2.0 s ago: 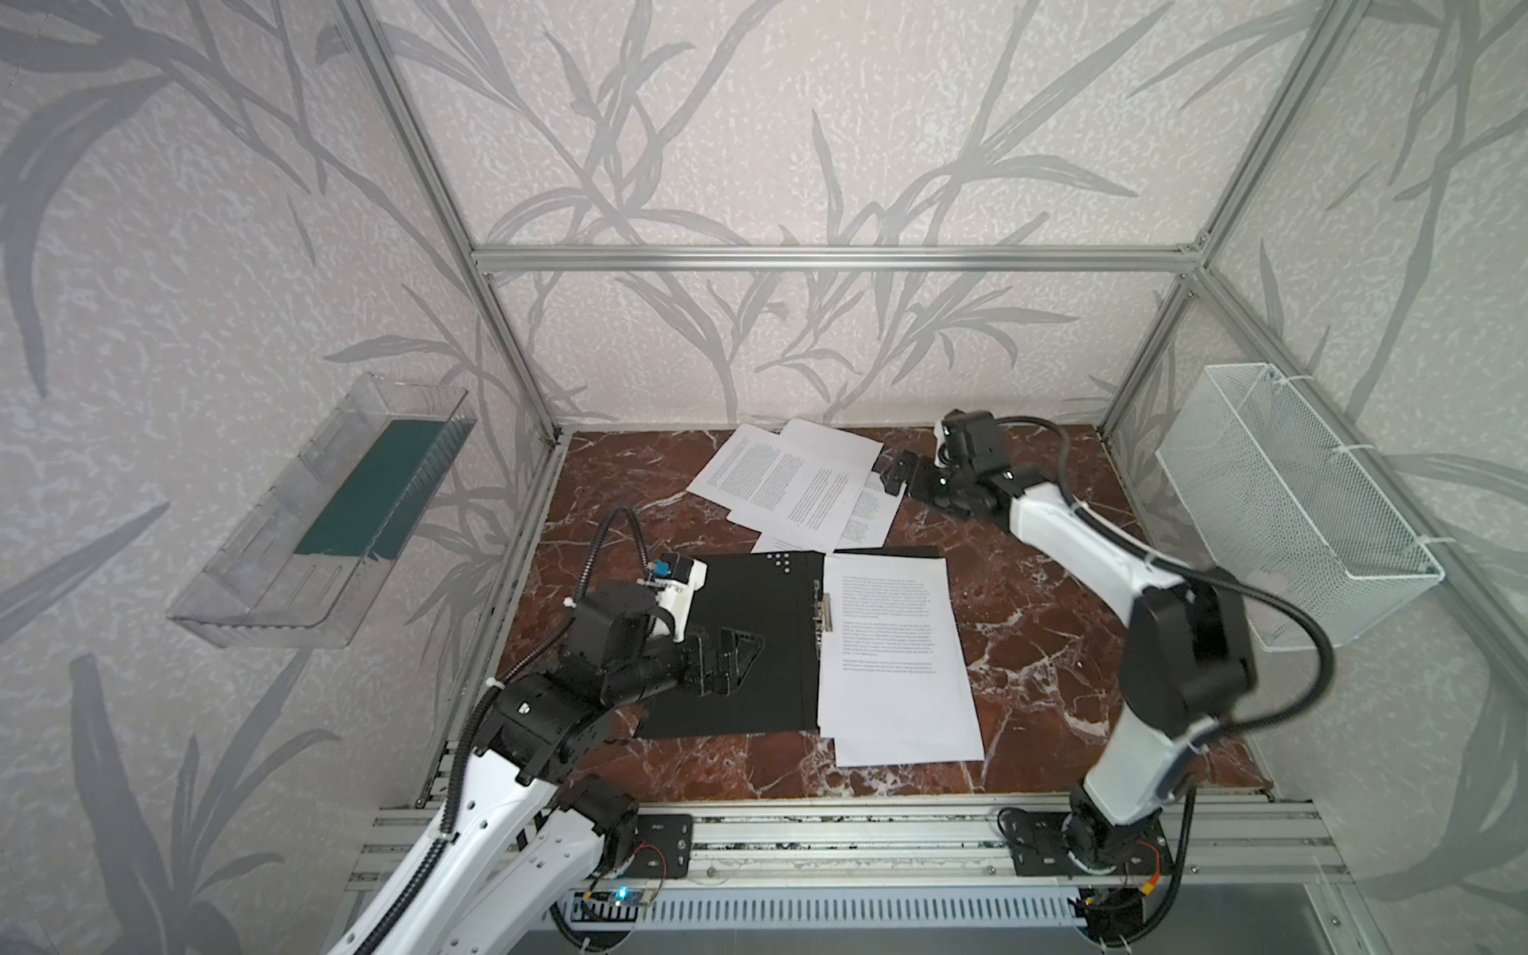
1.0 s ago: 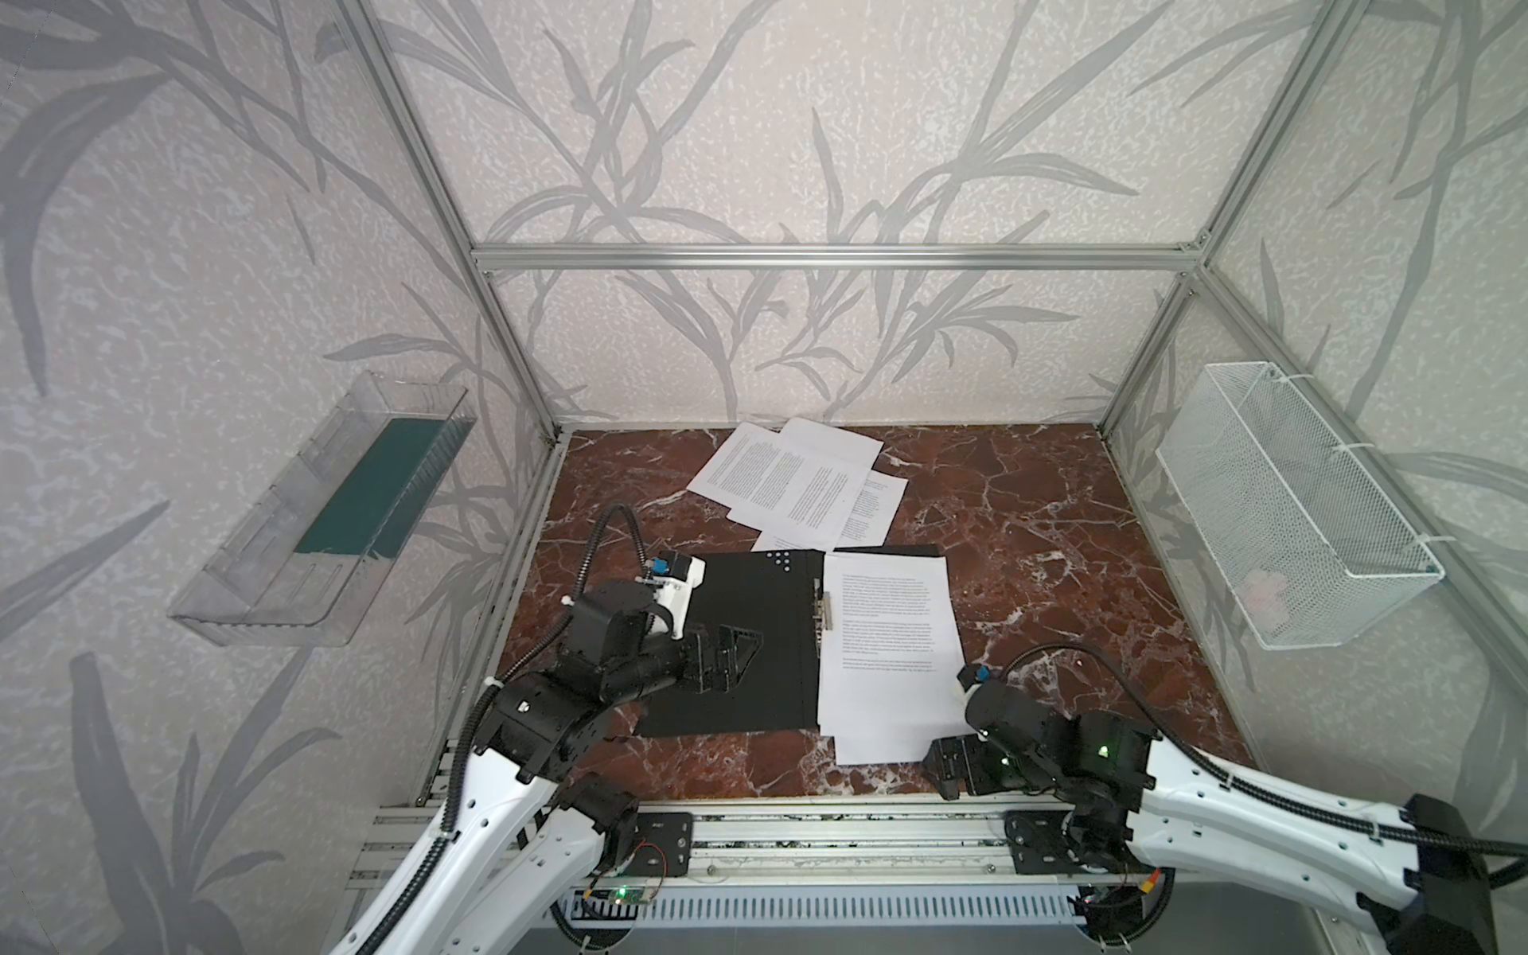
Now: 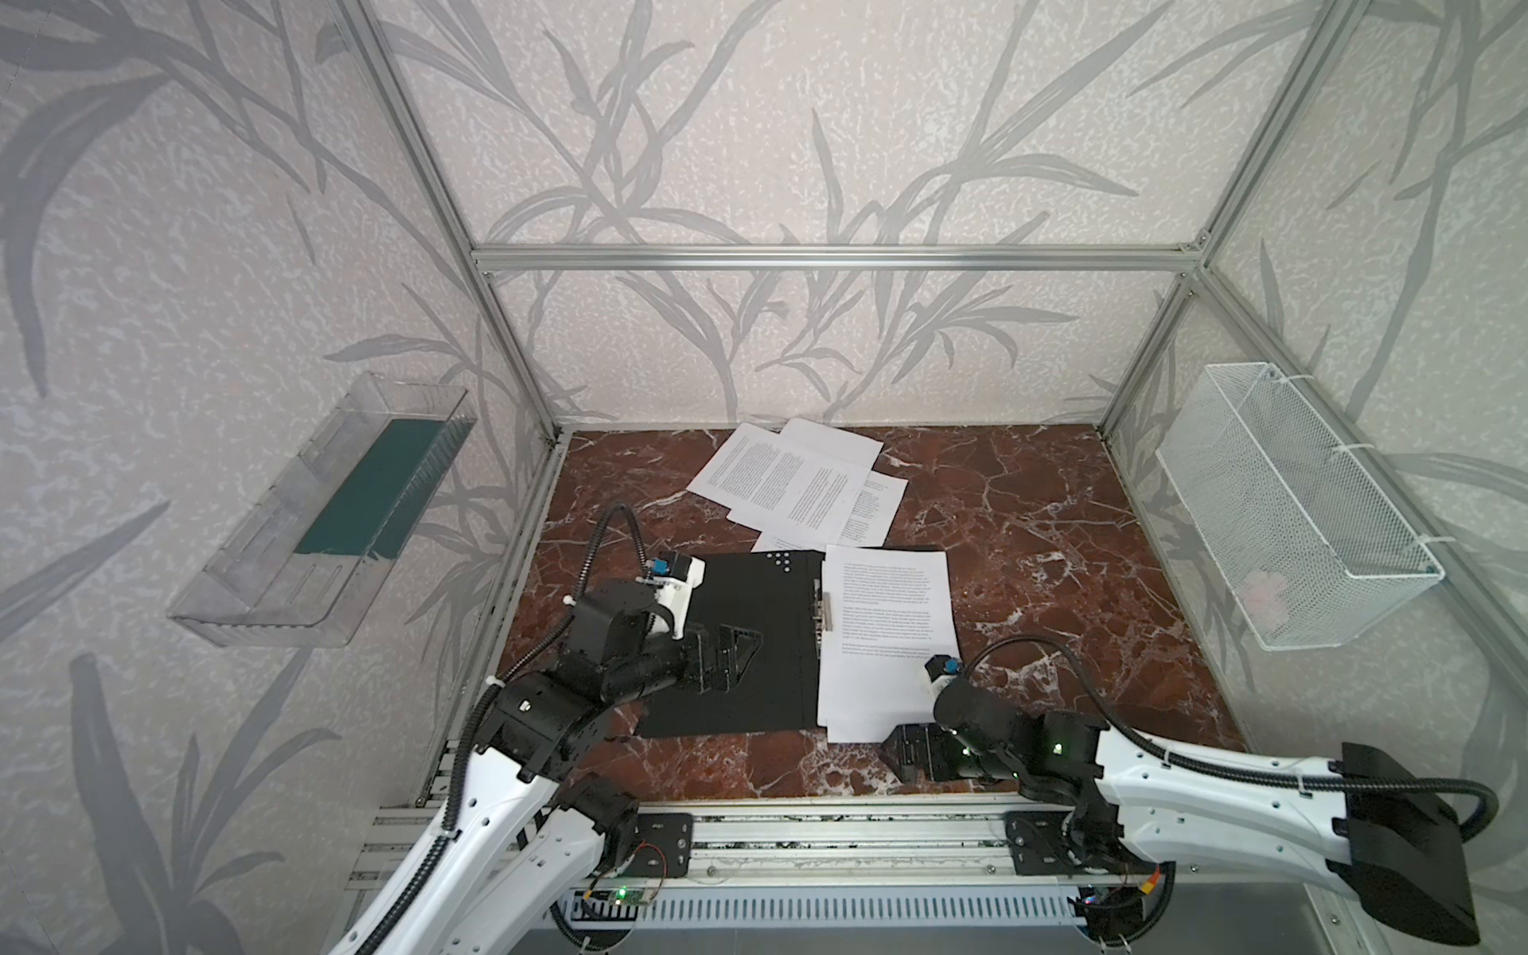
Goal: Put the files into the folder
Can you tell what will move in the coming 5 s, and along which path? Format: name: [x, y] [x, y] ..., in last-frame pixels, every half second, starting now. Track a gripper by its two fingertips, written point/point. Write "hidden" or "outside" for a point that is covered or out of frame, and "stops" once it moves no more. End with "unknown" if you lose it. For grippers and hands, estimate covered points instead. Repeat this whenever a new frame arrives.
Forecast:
robot's left gripper: [706, 629]/[761, 638] [706, 629]/[761, 638] [706, 629]/[761, 638] [706, 629]/[761, 638] [706, 629]/[761, 638] [709, 630]/[763, 637] [778, 660]/[832, 662] [809, 665]/[862, 671] [818, 664]/[870, 673] [822, 662]/[873, 672] [814, 640]/[868, 653]
robot's right gripper: [881, 754]/[934, 751] [880, 749]/[932, 742] [880, 742]/[933, 735] [881, 733]/[934, 726] [877, 727]/[930, 720] [887, 722]/[936, 716] [936, 638]/[984, 657] [922, 634]/[965, 652] [910, 638]/[952, 654] [910, 637]/[955, 650] [912, 610]/[965, 617]

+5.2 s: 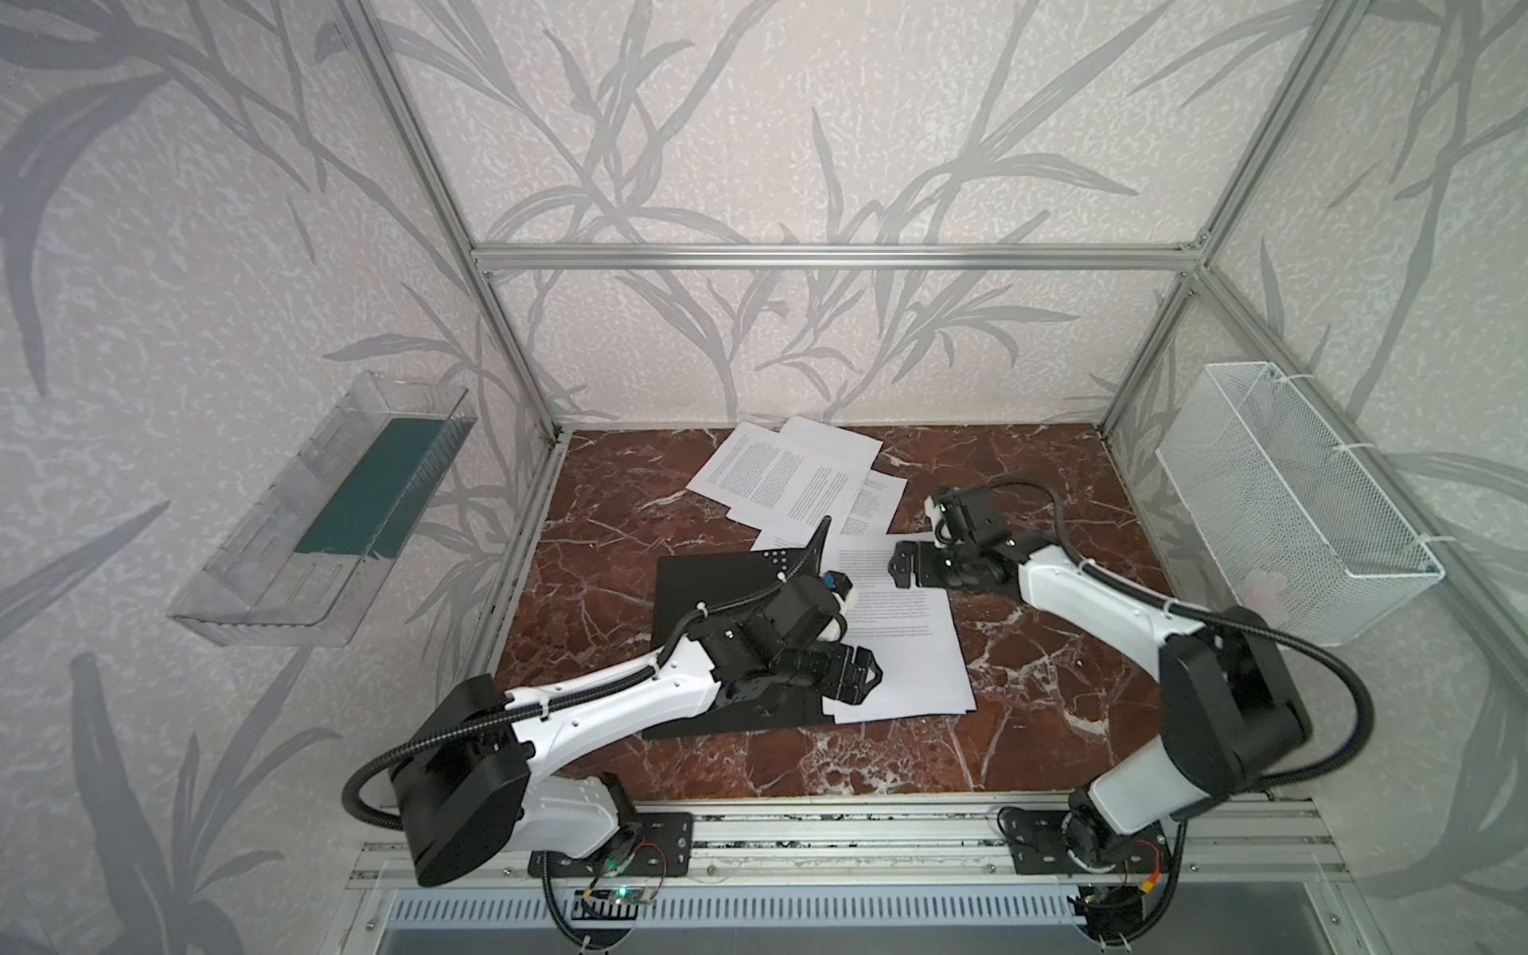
printed white sheet: [886, 621] [886, 621] [886, 621] [886, 622] [888, 628] [888, 630] [888, 630] [888, 630] [885, 632] [872, 637] [866, 645]
robot's left gripper: [834, 663]/[882, 680] [871, 751]/[905, 768] [886, 742]/[920, 756] [883, 725]/[918, 735] [884, 721]/[919, 730] [884, 720]/[921, 730] [862, 704]/[907, 718] [778, 669]/[832, 669] [785, 658]/[838, 657] [770, 669]/[822, 667] [751, 691]/[805, 685]
robot's right gripper: [890, 567]/[944, 570] [860, 529]/[897, 524] [866, 530]/[899, 525] [860, 535]/[893, 531] [859, 544]/[891, 540] [857, 544]/[891, 540] [873, 527]/[920, 526] [930, 615]/[983, 625] [929, 647]/[978, 659] [897, 672]/[946, 676] [894, 681]/[943, 685]

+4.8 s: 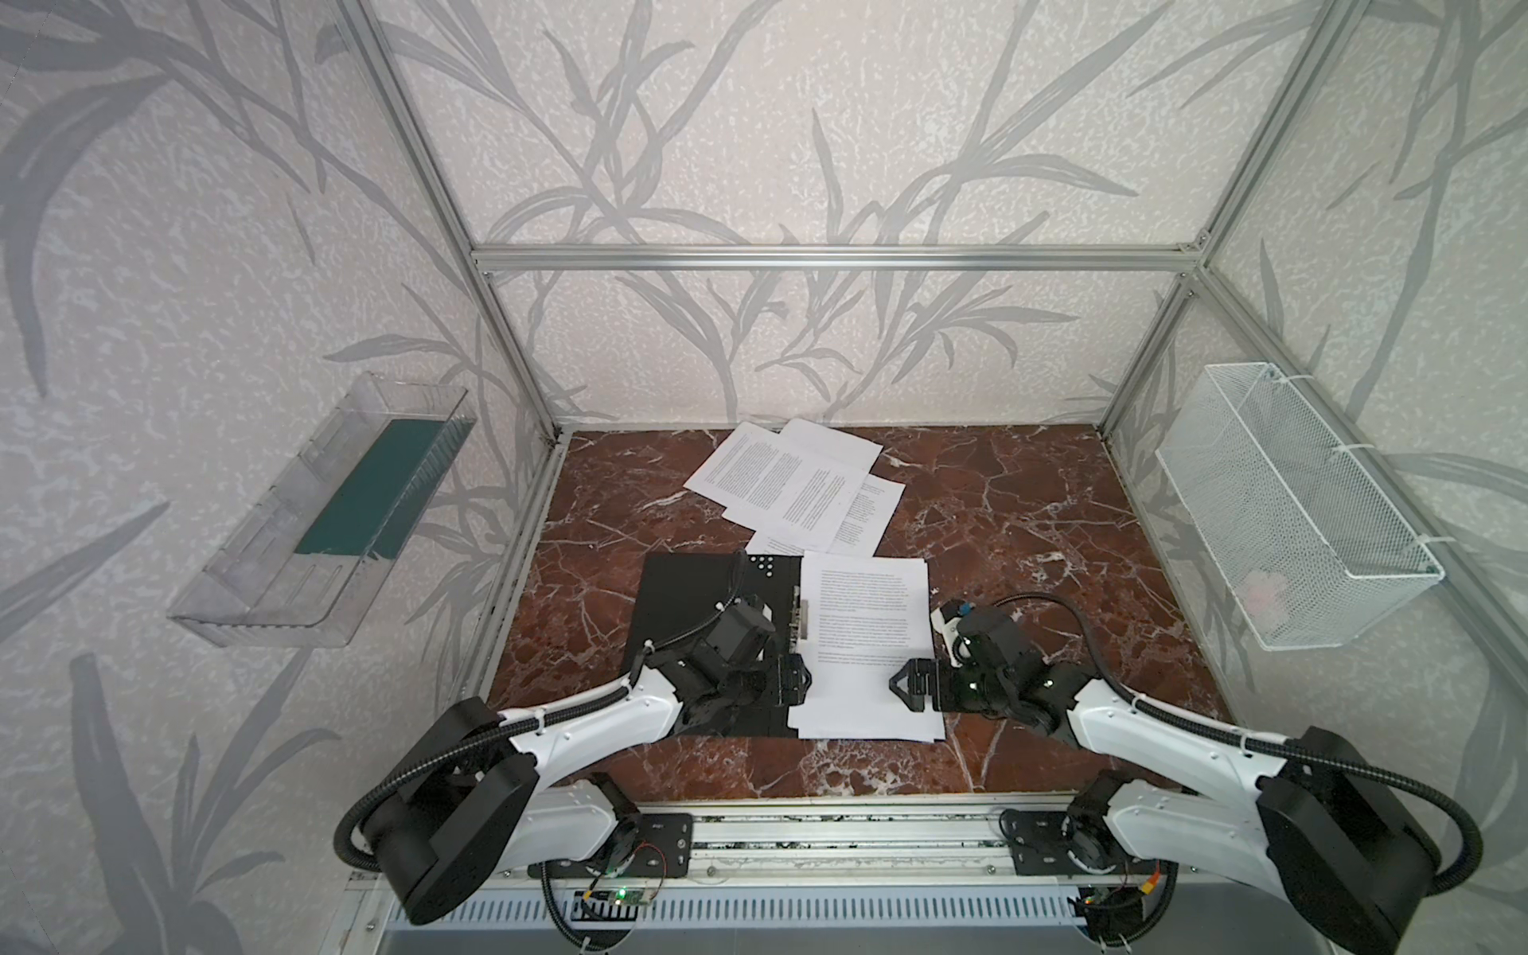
printed white sheet: [778, 480] [778, 480] [778, 480] [778, 480] [781, 477] [787, 472] [811, 468] [845, 489] [811, 593] [793, 629] [790, 630]
robot's left gripper: [758, 686]/[810, 681] [742, 601]/[792, 581] [727, 537]/[752, 505] [754, 518]/[773, 490] [760, 514]/[777, 485] [767, 492]/[774, 474] [775, 473]/[776, 471] [832, 486]/[833, 485] [761, 625]/[763, 624] [740, 645]/[742, 644] [737, 645]/[739, 644]
robot's right gripper: [890, 685]/[938, 688] [902, 626]/[950, 634] [880, 617]/[924, 618] [878, 630]/[921, 630] [879, 629]/[922, 630] [876, 629]/[918, 629] [884, 623]/[928, 622] [931, 598]/[984, 598] [924, 615]/[977, 609] [847, 605]/[892, 595] [807, 593]/[838, 587]

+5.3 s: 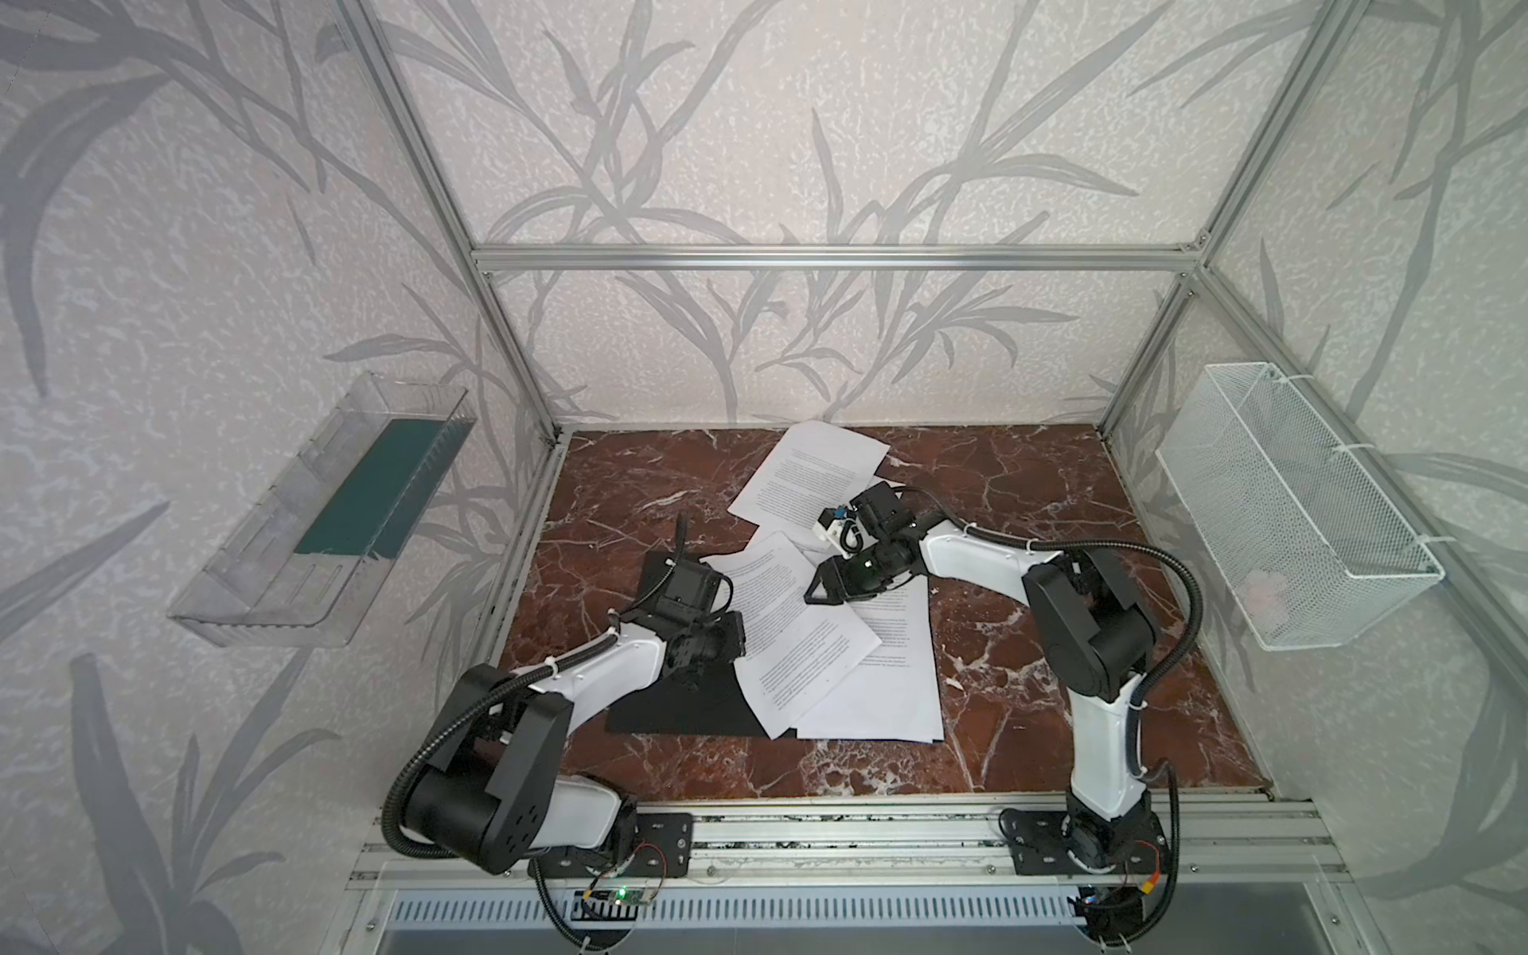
printed white sheet: [790, 630] [819, 636] [895, 655] [891, 640] [879, 639] [868, 637] stops
robot's left gripper: [738, 644]/[740, 643] [713, 638]/[760, 627] [709, 618]/[759, 614] [727, 631]/[777, 629] stops
robot's right gripper: [805, 599]/[825, 597] [848, 600]/[850, 599] [939, 647]/[941, 647] [928, 634]/[930, 634] [914, 636]/[915, 637] [905, 631]/[907, 631] [899, 639]/[901, 639] [897, 640]/[899, 641] [887, 631]/[926, 637] [856, 558]/[893, 567] [821, 526]/[848, 542]

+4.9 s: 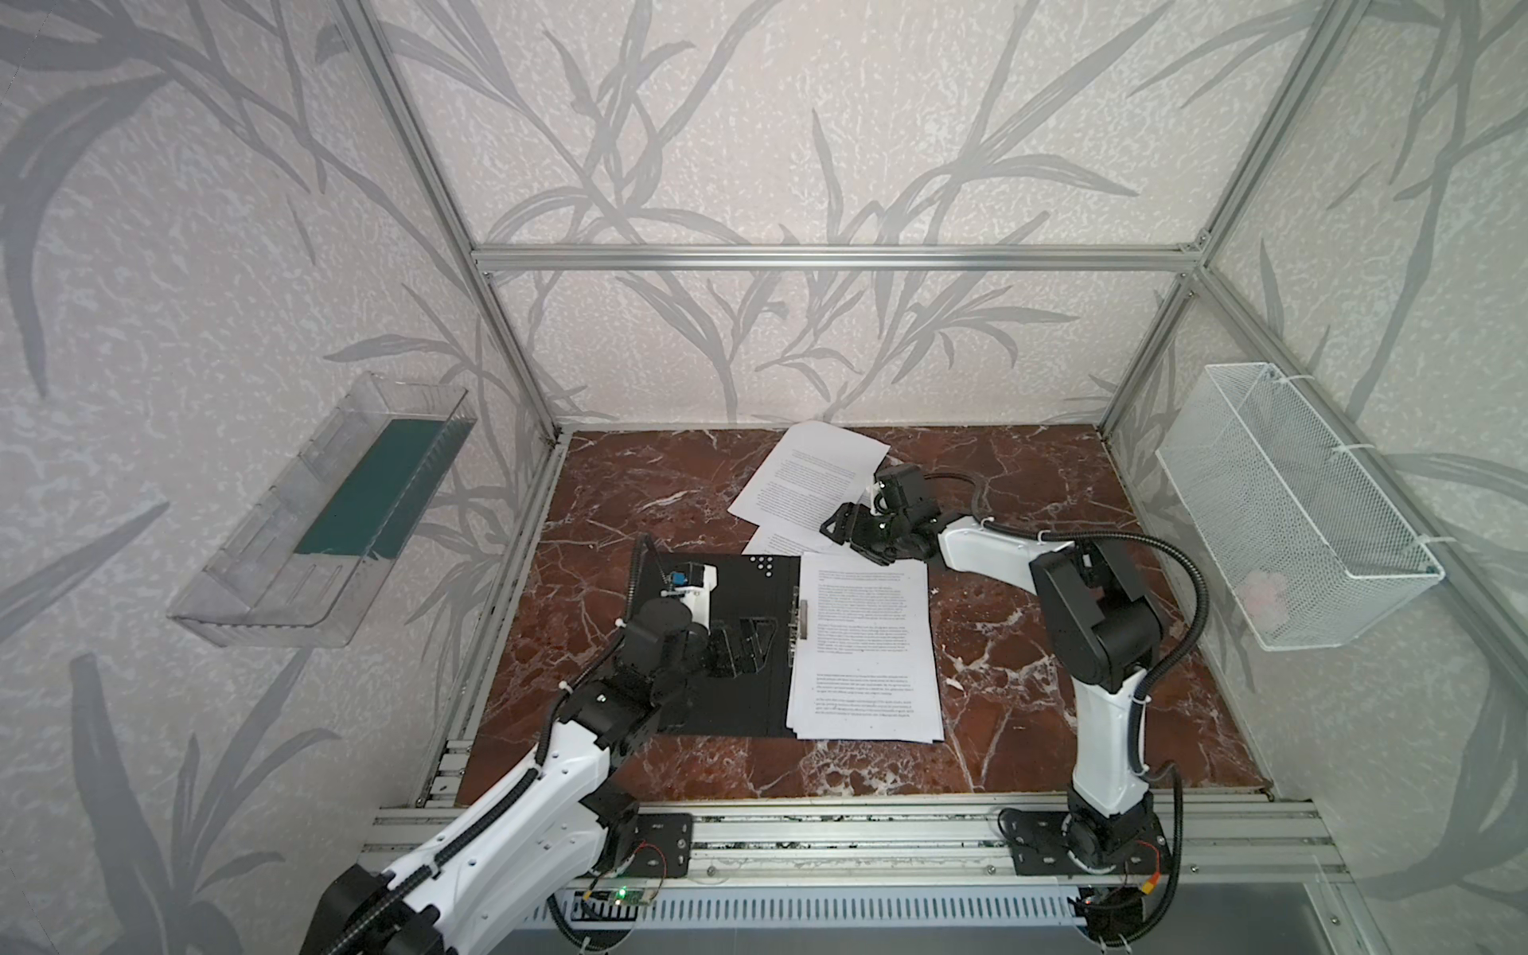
printed white sheet: [809, 482] [806, 482] [801, 479] [797, 475] [805, 464] [841, 514] [894, 611] [893, 634] [879, 633] [866, 637] [861, 638]
robot's left gripper: [726, 625]/[776, 624] [730, 623]/[779, 622] [730, 622]/[779, 621] [730, 621]/[779, 621] [727, 616]/[776, 617] [701, 613]/[753, 609] [699, 616]/[751, 612] [732, 631]/[781, 631] [751, 637]/[799, 640] [768, 639]/[816, 648] [770, 638]/[819, 650]
robot's right gripper: [822, 527]/[851, 542] [816, 520]/[838, 538] [812, 505]/[828, 523] [817, 500]/[822, 510] [821, 478]/[822, 480] [851, 488]/[852, 489] [946, 617]/[947, 618] [939, 648]/[941, 649] [932, 644]/[934, 644] [921, 646]/[923, 647] [914, 645]/[916, 646]

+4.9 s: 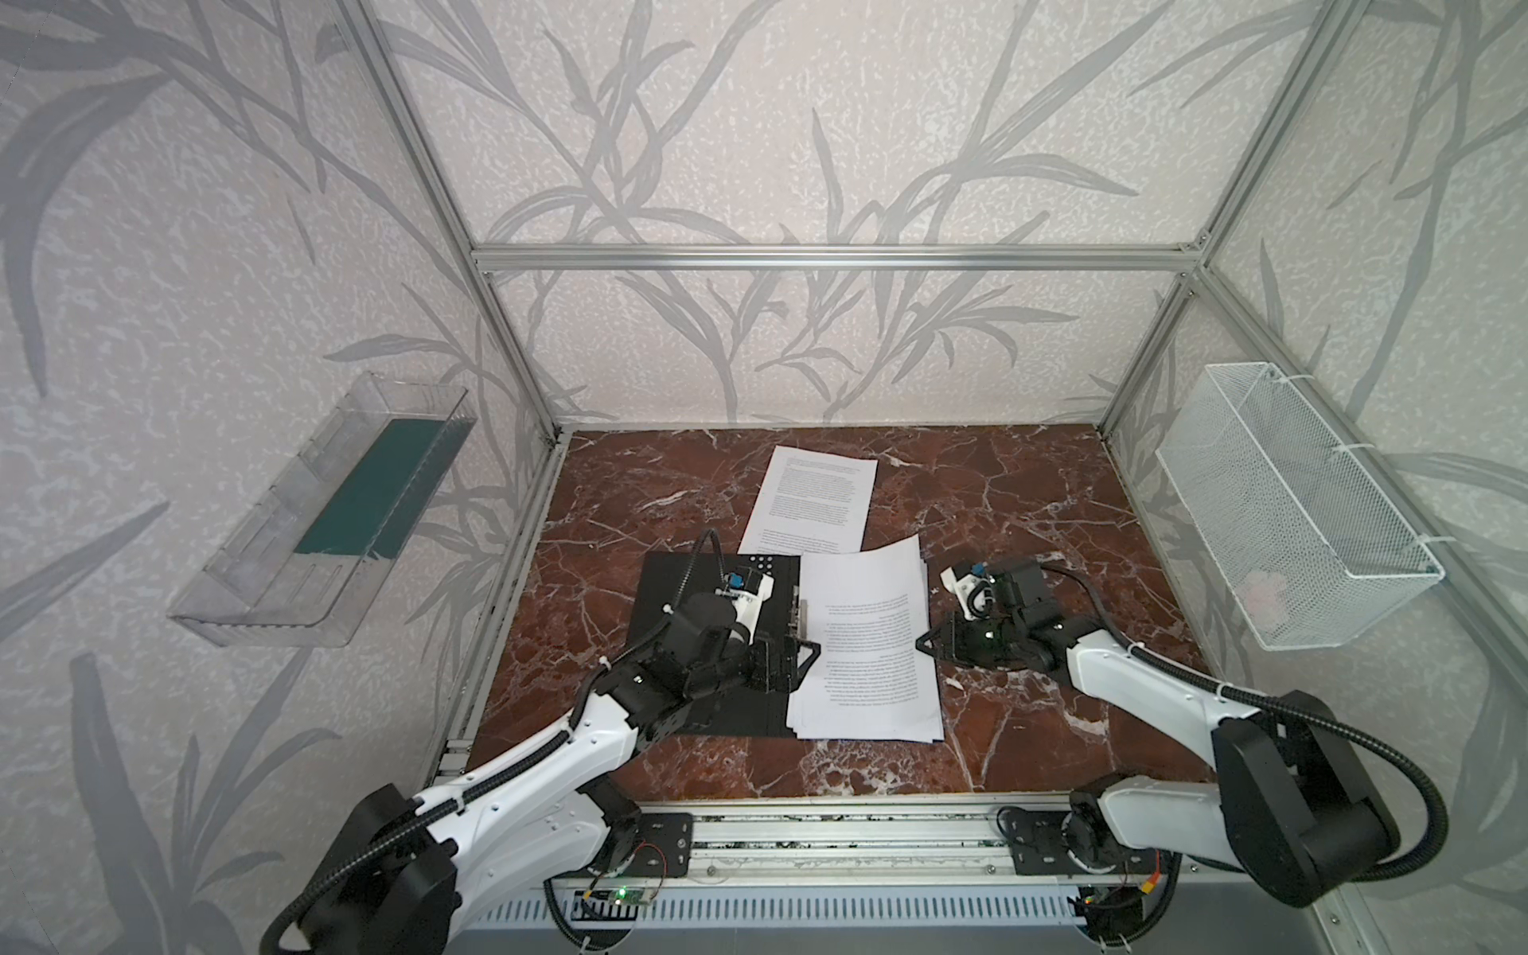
robot's left gripper: [771, 638]/[820, 651] [769, 637]/[819, 649] [769, 637]/[818, 649] [765, 633]/[815, 645] [769, 600]/[823, 600] [779, 541]/[823, 523] [788, 542]/[831, 526] [790, 541]/[832, 524] [792, 536]/[834, 518] stops
robot's right gripper: [916, 645]/[917, 646] [911, 647]/[913, 647] [908, 648]/[909, 648] [902, 643]/[934, 650] [893, 557]/[942, 564] [857, 476]/[897, 482] [849, 456]/[884, 463] [842, 460]/[876, 466] [830, 476]/[860, 488] [836, 489]/[856, 501] [856, 504]/[860, 507]

